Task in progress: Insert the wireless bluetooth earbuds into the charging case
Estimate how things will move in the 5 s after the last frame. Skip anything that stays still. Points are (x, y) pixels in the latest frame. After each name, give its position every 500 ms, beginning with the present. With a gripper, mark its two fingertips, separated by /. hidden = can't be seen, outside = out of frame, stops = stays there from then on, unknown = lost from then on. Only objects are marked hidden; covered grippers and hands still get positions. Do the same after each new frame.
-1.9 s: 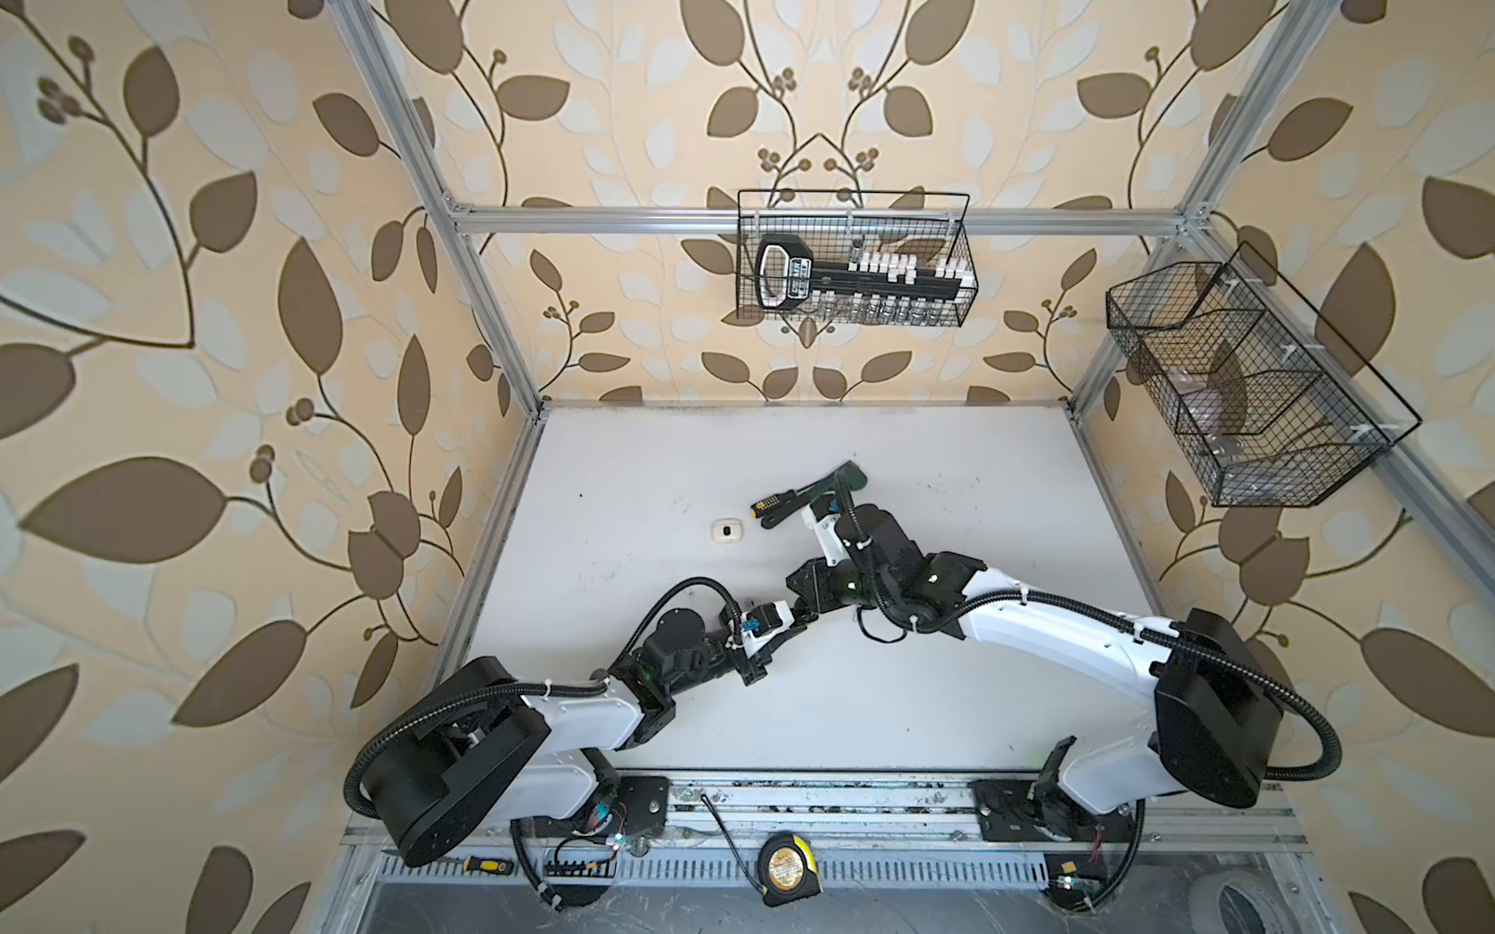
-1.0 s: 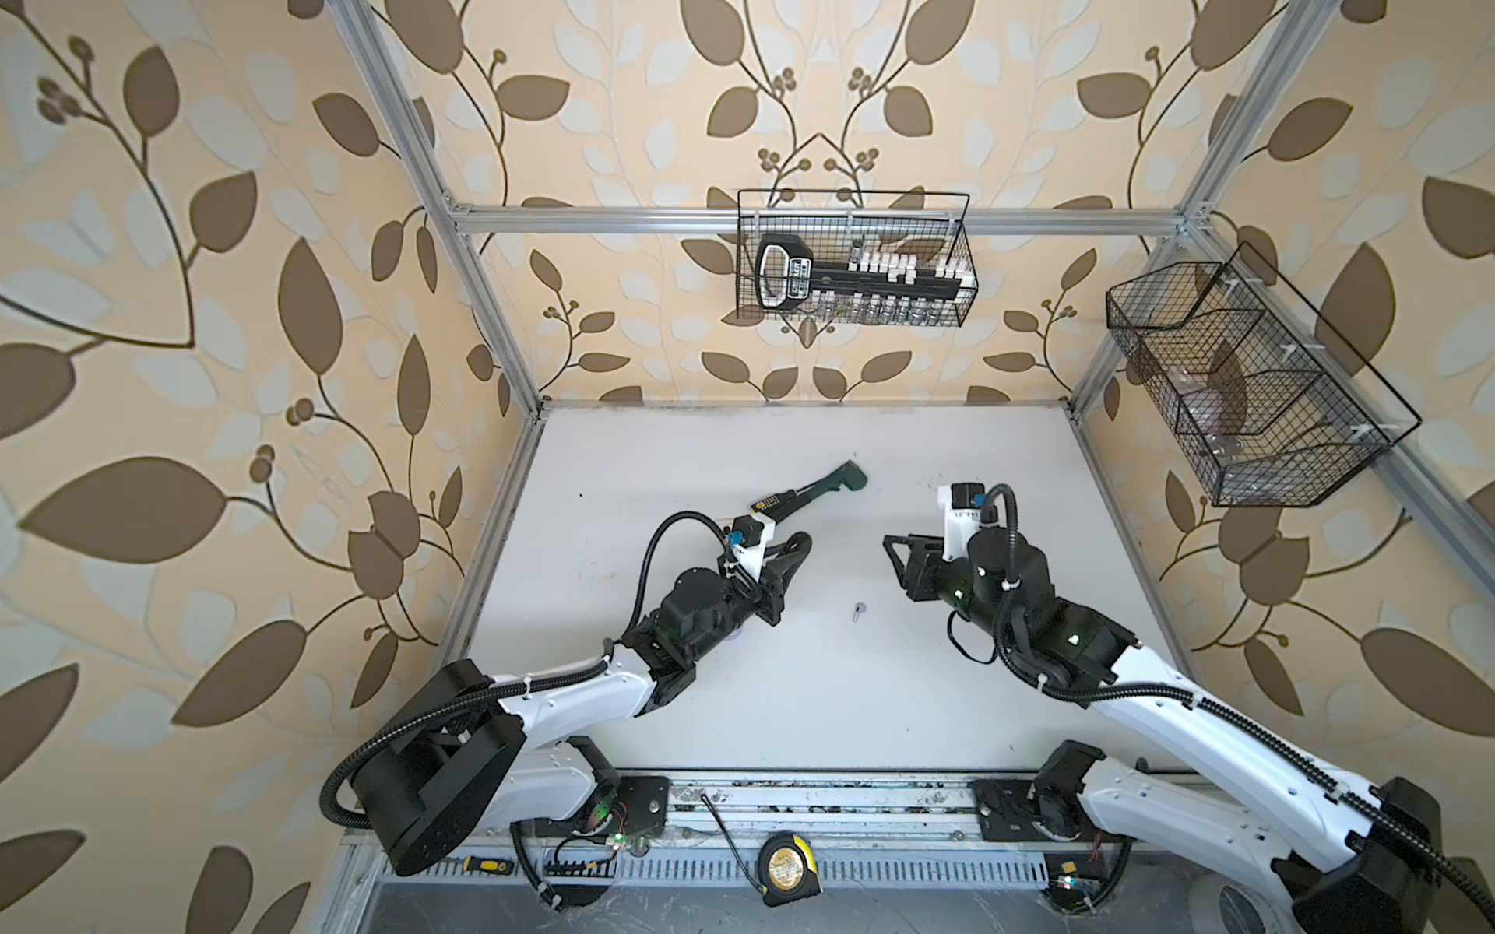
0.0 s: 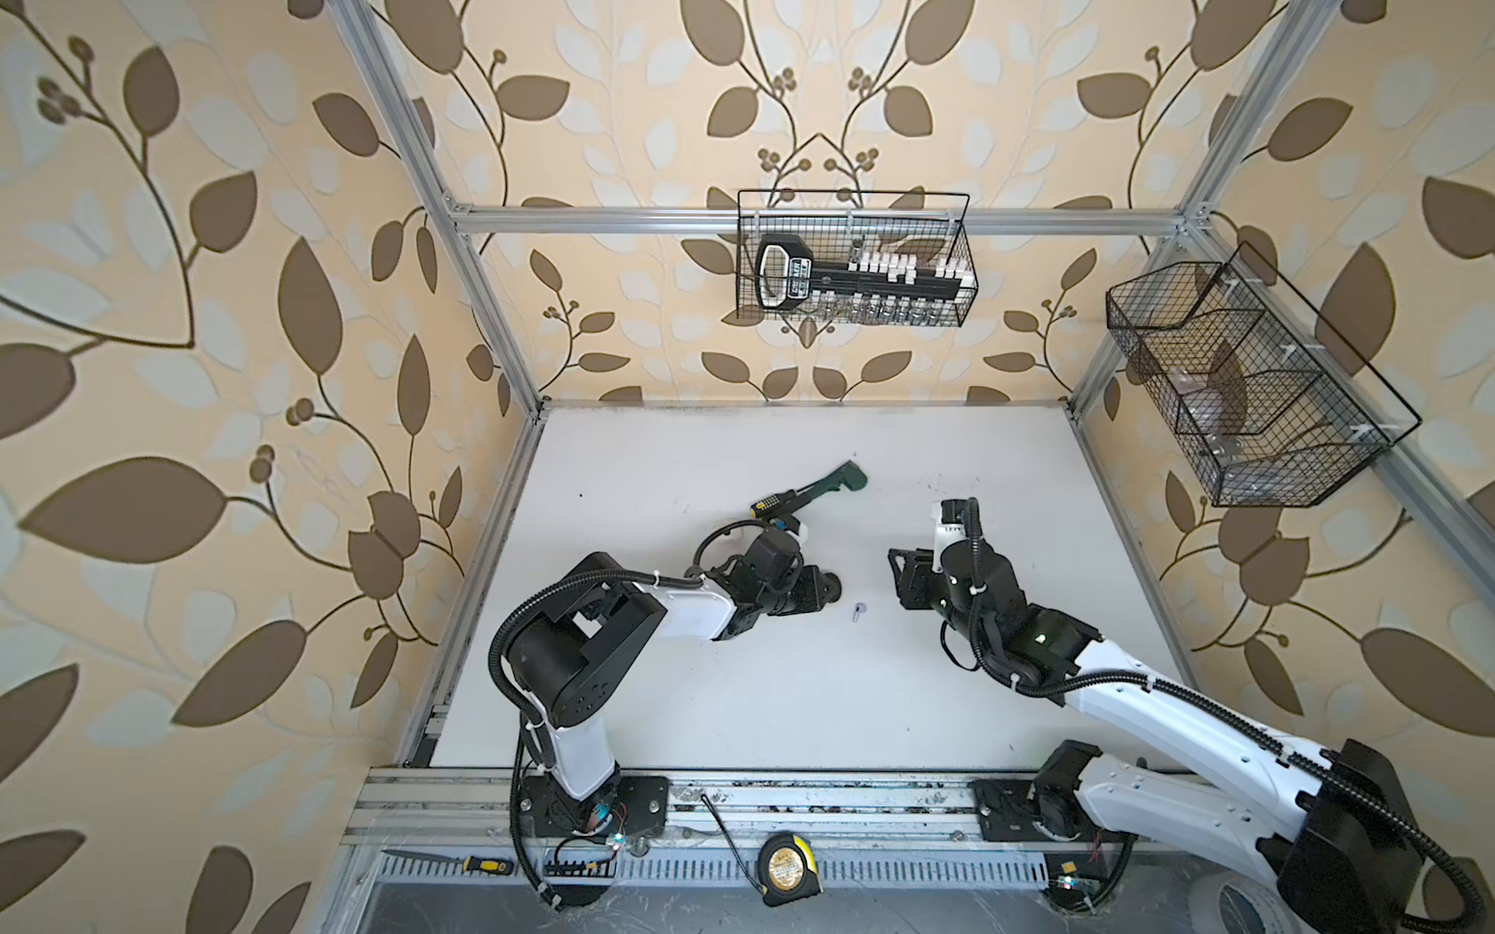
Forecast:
robot's left gripper: (824, 588)/(832, 587) (817, 582)/(825, 579) (773, 565)/(808, 555) (669, 550)/(722, 531) (626, 570)/(674, 538) stops
robot's right gripper: (891, 553)/(915, 554) (887, 554)/(912, 555) (879, 552)/(905, 550) (800, 601)/(826, 580) (743, 628)/(771, 599) (707, 642)/(737, 609) (708, 629)/(743, 597) (712, 623)/(750, 593) (736, 635)/(773, 604) stops

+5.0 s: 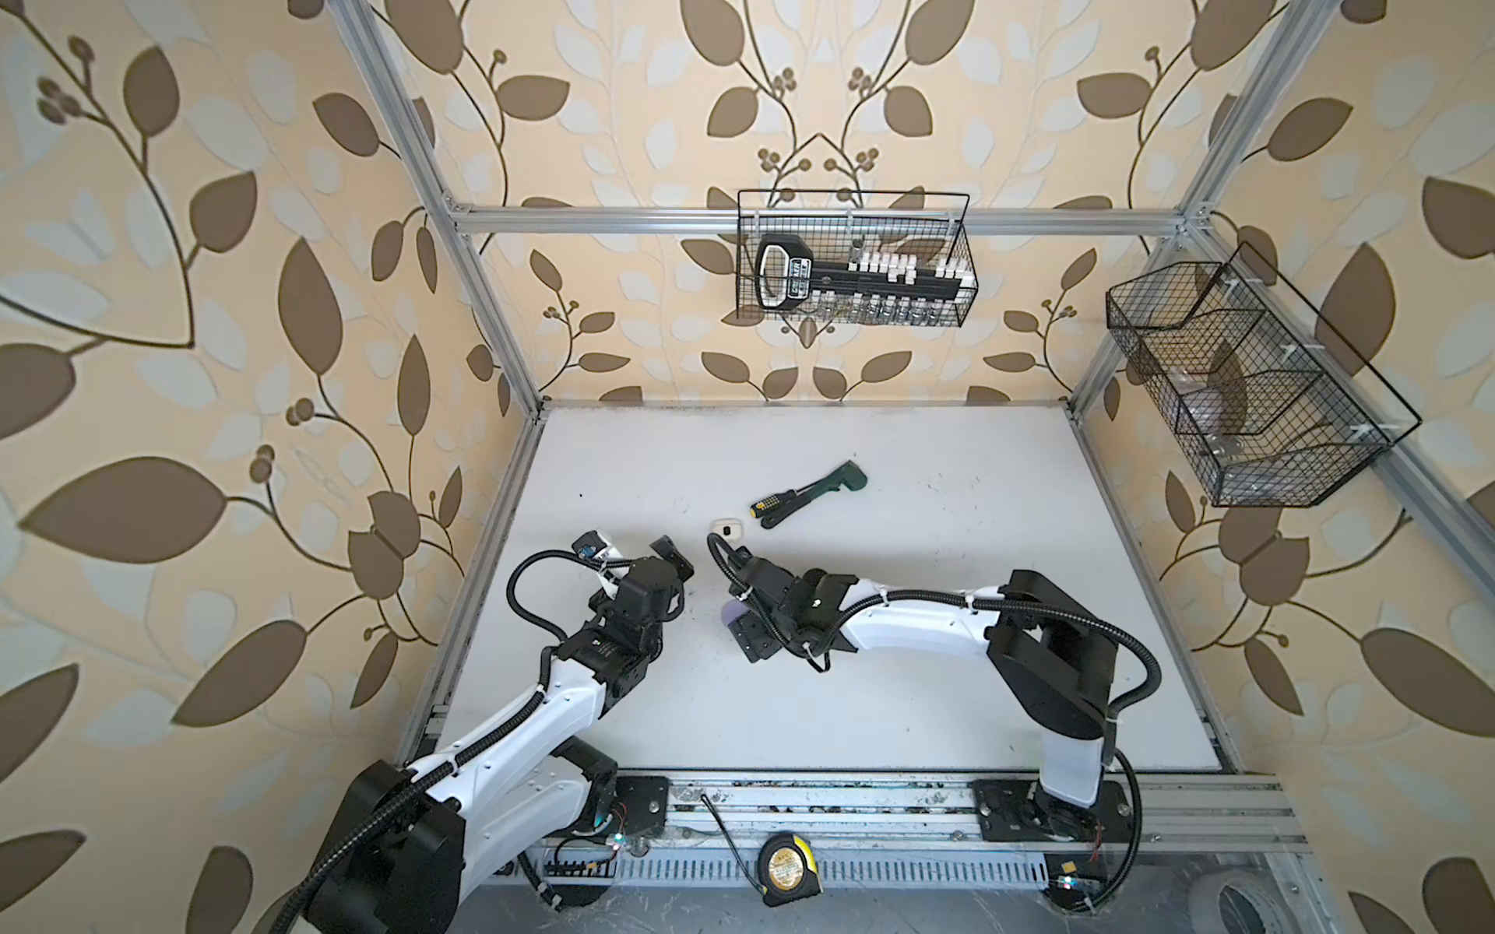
purple charging case: (733, 616) (733, 616) hidden hidden hidden hidden (774, 606) (776, 616) (782, 614) stops
robot's left gripper: (620, 577)/(666, 541) (620, 578)/(667, 542) (621, 577)/(668, 541) (622, 577)/(668, 541) (622, 577)/(668, 541) (618, 573)/(660, 531) (670, 560)/(711, 547) (730, 588)/(752, 593) (765, 613)/(782, 626) (771, 618)/(784, 629) (783, 620)/(793, 630)
robot's right gripper: (740, 632)/(779, 604) (736, 637)/(774, 610) (723, 627)/(760, 600) (719, 623)/(749, 598) (723, 624)/(744, 606) (735, 627)/(755, 609) (773, 609)/(792, 588) (768, 635)/(784, 607) stops

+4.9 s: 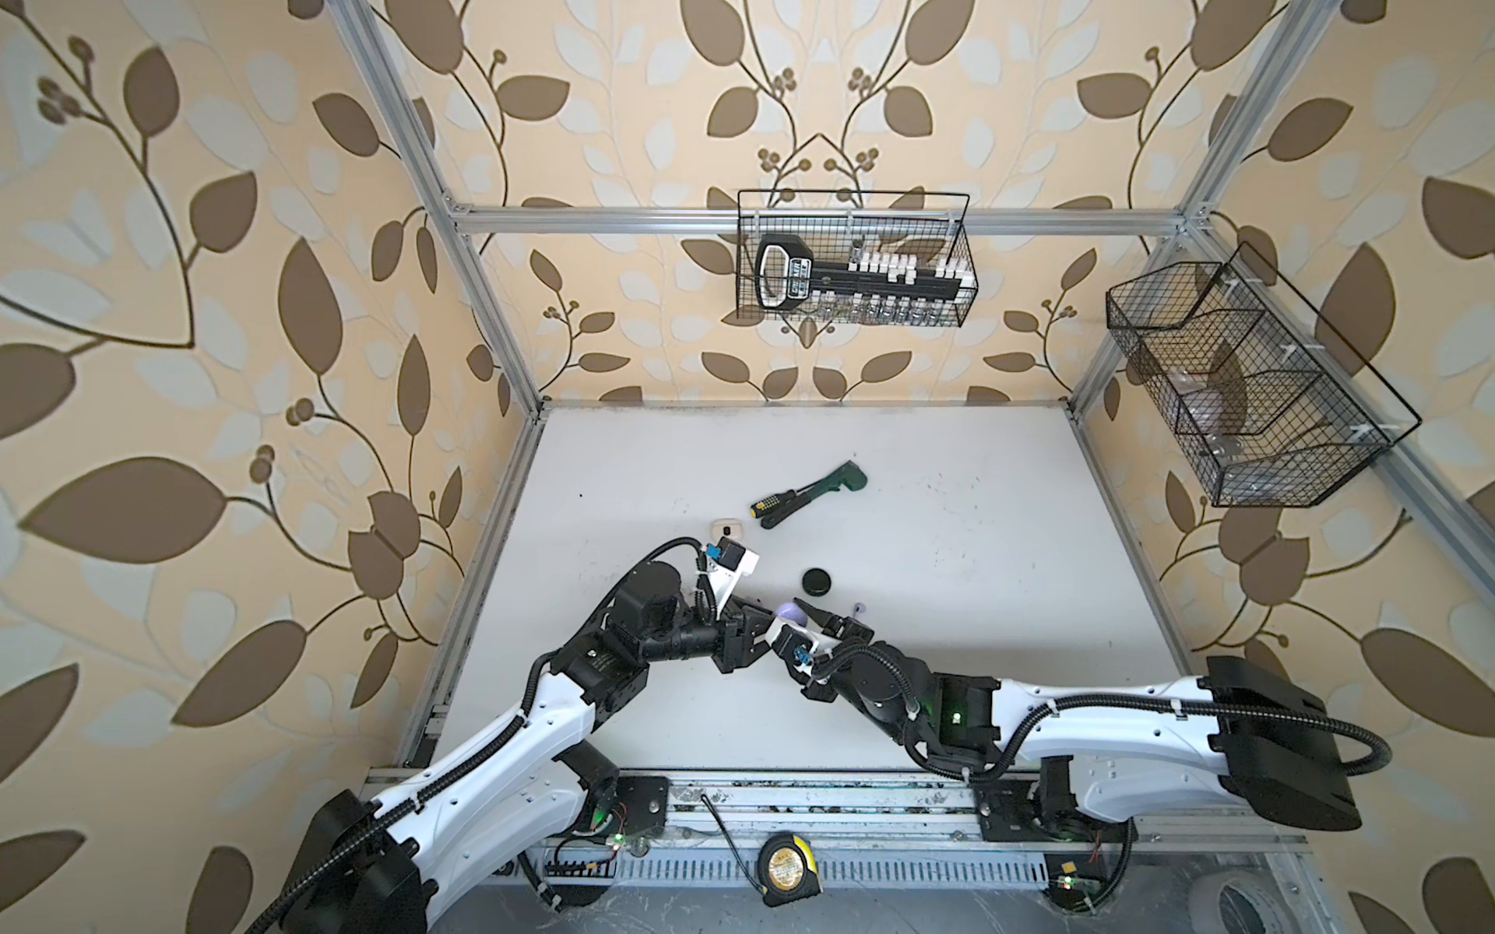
purple charging case: (790, 614) (792, 616) (790, 600) (801, 614) (805, 621) (804, 623) (772, 566) (756, 562) (766, 558) stops
robot's left gripper: (782, 620)/(792, 630) (787, 624)/(792, 629) (783, 605)/(789, 612) (796, 619)/(800, 629) (798, 621)/(802, 632) (799, 634)/(802, 646) (770, 575)/(777, 583) (752, 569)/(761, 574) (765, 563)/(773, 571) stops
robot's right gripper: (777, 633)/(794, 605) (779, 634)/(796, 607) (803, 631)/(842, 586) (810, 624)/(841, 592) (814, 621)/(841, 596) (832, 598)/(866, 581) (887, 538)/(929, 538) (840, 551)/(873, 550) (845, 582)/(874, 581) (844, 599)/(871, 595) (849, 609)/(874, 604)

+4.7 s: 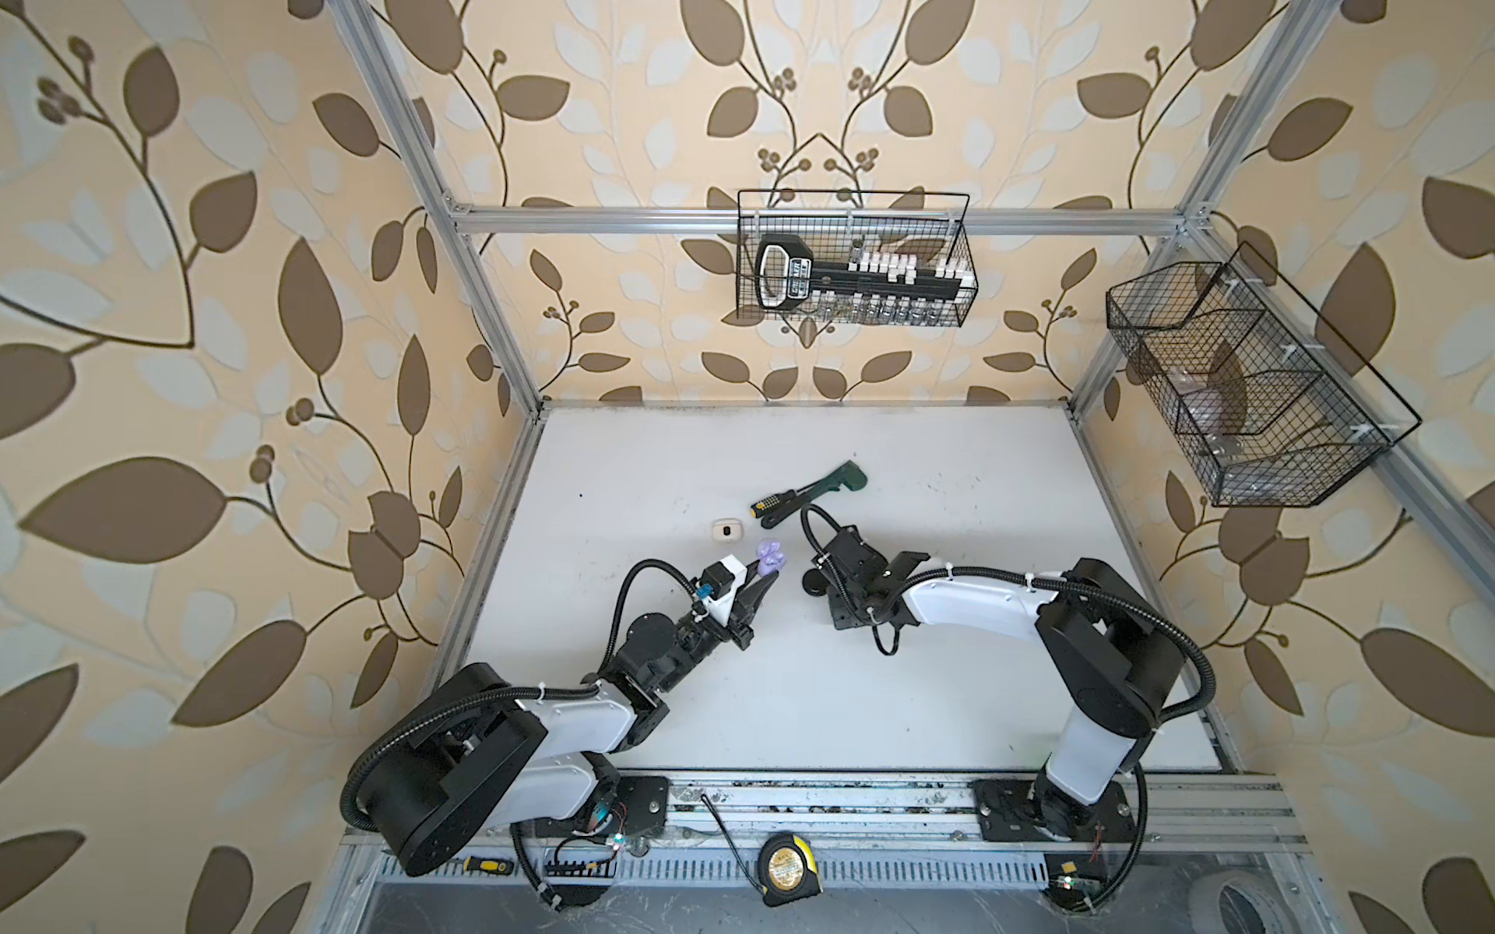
purple charging case: (769, 556) (768, 557) (767, 559) (766, 560) (768, 562) (782, 574) (791, 576) (800, 576) stops
robot's left gripper: (767, 564)/(775, 572) (764, 564)/(772, 573) (764, 566)/(773, 575) (763, 568)/(772, 577) (764, 568)/(772, 577) (775, 582)/(783, 592) (786, 586)/(792, 595) (798, 582)/(804, 592) stops
robot's right gripper: (840, 606)/(867, 601) (852, 608)/(873, 604) (853, 607)/(869, 605) (854, 609)/(867, 607) (855, 609)/(866, 607) (857, 609)/(866, 608) (881, 583)/(890, 583) (856, 581)/(864, 582) (834, 577)/(842, 578) (823, 578)/(830, 579) (815, 578)/(821, 579)

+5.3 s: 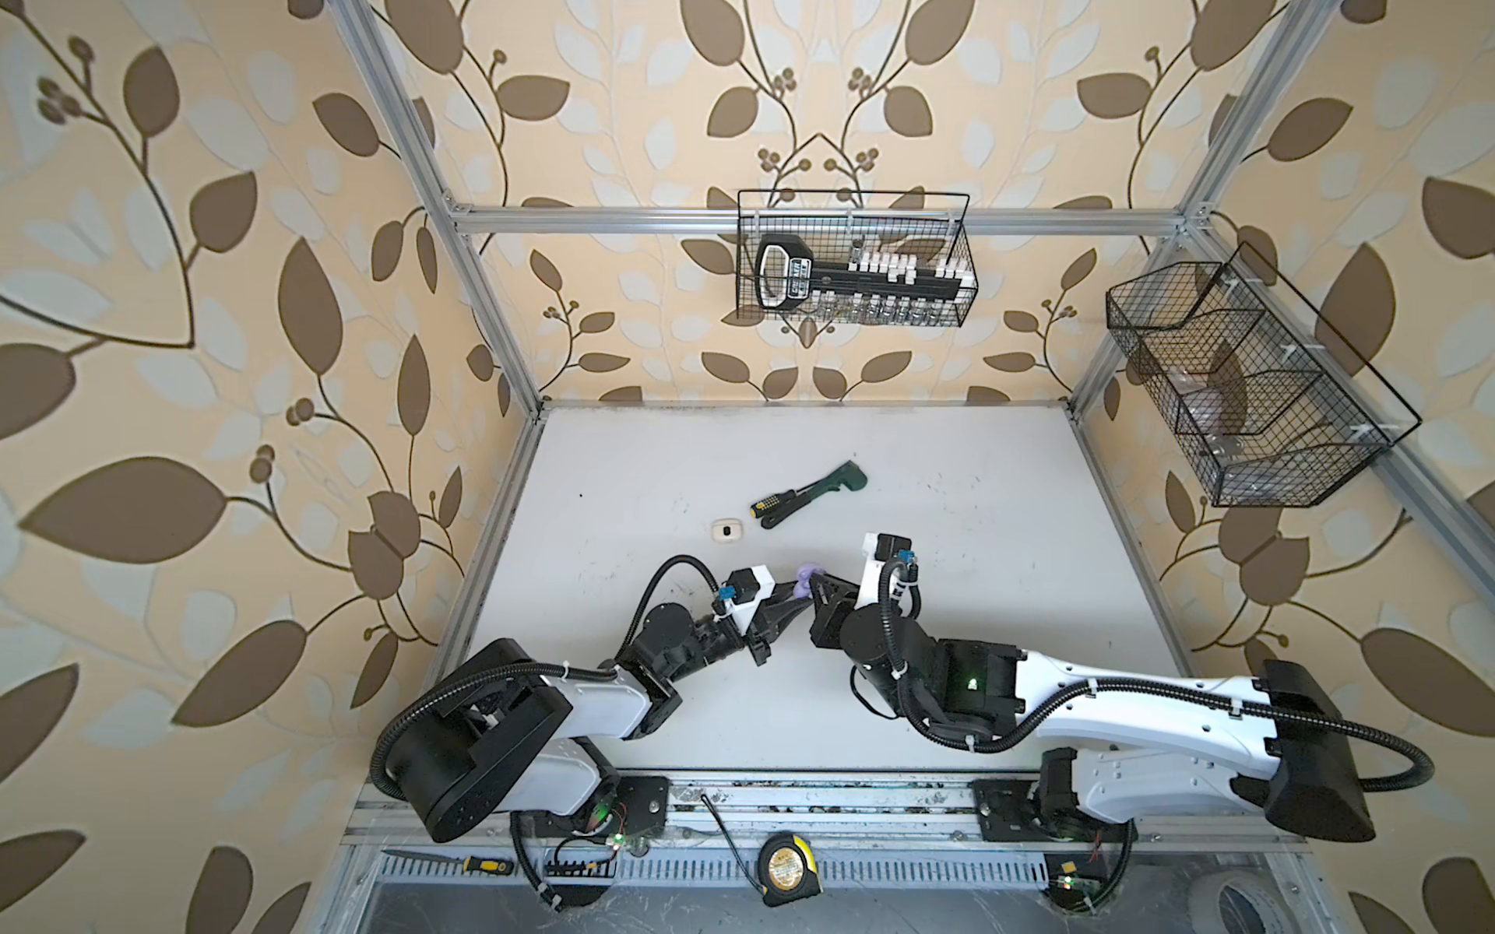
purple charging case: (808, 581) (807, 578) (806, 577) (806, 577) (806, 577) (806, 579) (794, 567) (745, 546) (700, 536) (686, 536) (684, 537)
purple earbud: (811, 577) (811, 575) (811, 574) (811, 574) (809, 574) (808, 578) (796, 570) (749, 550) (704, 541) (690, 541) (689, 542)
robot's left gripper: (805, 587)/(811, 598) (804, 584)/(810, 595) (804, 584)/(810, 594) (804, 584)/(810, 595) (804, 584)/(810, 594) (803, 584)/(810, 594) (794, 575)/(801, 584) (741, 556)/(751, 561) (692, 543)/(703, 545) stops
robot's right gripper: (814, 578)/(821, 579) (817, 574)/(823, 576) (823, 567)/(828, 569) (820, 566)/(825, 567) (816, 569)/(821, 570) (805, 572)/(826, 577) (831, 562)/(860, 566) (823, 589)/(853, 590) (759, 572)/(773, 571) (752, 578)/(768, 575) (746, 590)/(768, 585)

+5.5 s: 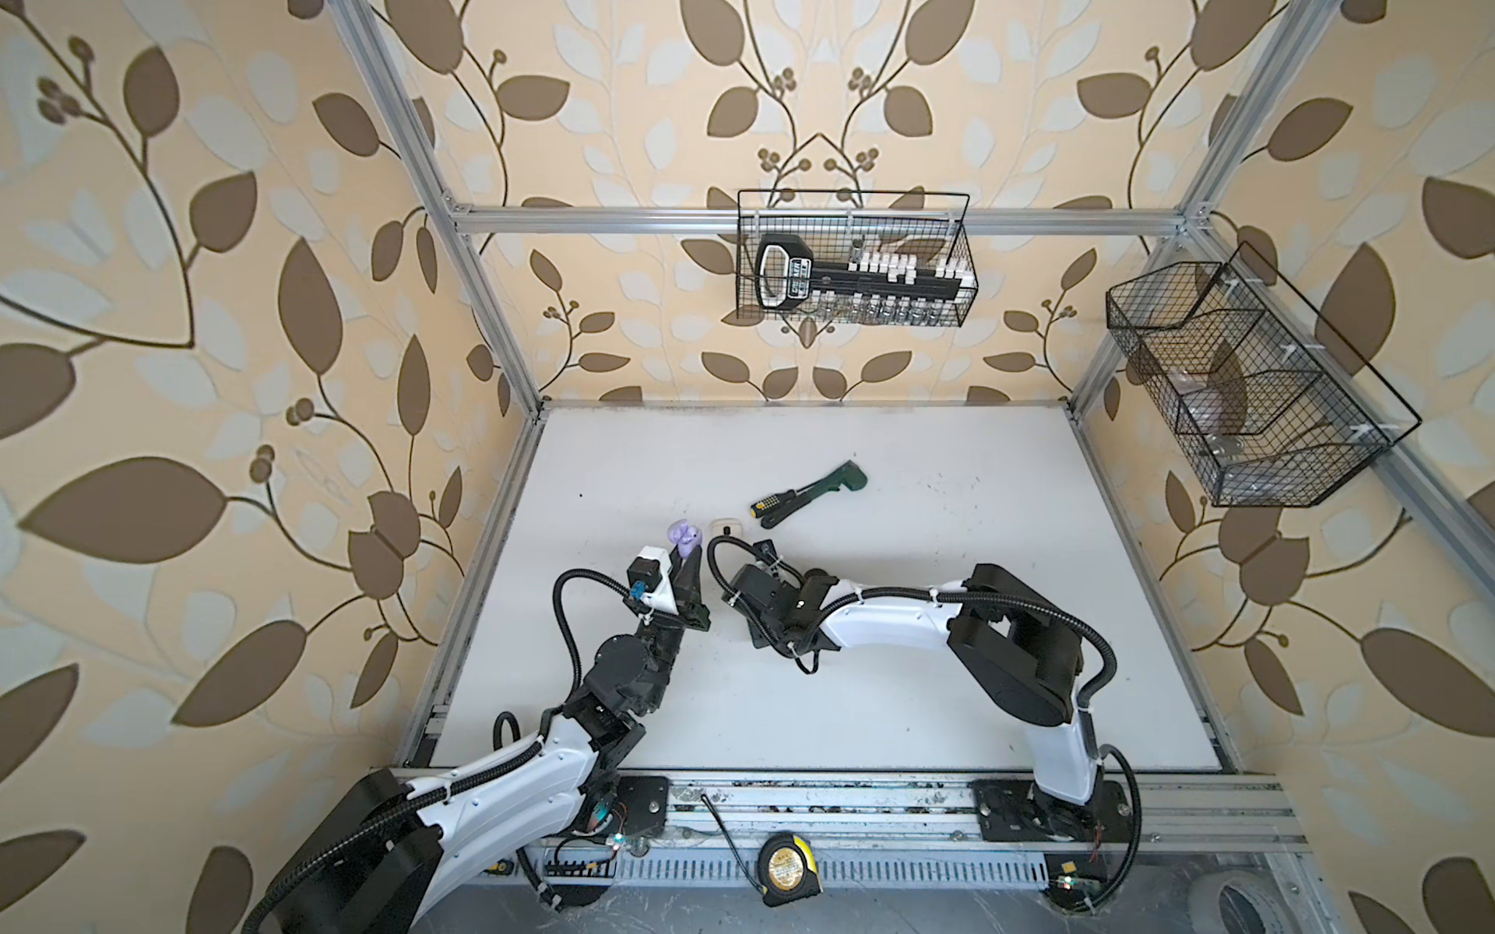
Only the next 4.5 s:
purple charging case: (684, 537) (684, 537) (684, 537) (684, 537) (703, 541) (747, 564) (781, 618) (810, 649) (832, 643) (848, 635)
purple earbud: (689, 542) (689, 542) (689, 542) (689, 542) (706, 545) (749, 569) (781, 623) (810, 653) (832, 648) (848, 640)
robot's left gripper: (685, 546)/(697, 548) (685, 546)/(697, 548) (686, 547)/(697, 549) (687, 547)/(698, 549) (696, 551)/(707, 554) (752, 563)/(761, 570) (777, 624)/(783, 634) (806, 655)/(810, 666) (825, 646)/(829, 658) (844, 642)/(848, 654)
robot's right gripper: (762, 614)/(784, 608) (759, 612)/(781, 607) (756, 606)/(772, 602) (757, 603)/(765, 601) (762, 602)/(767, 601) (817, 603)/(823, 602) (869, 600)/(874, 600) stops

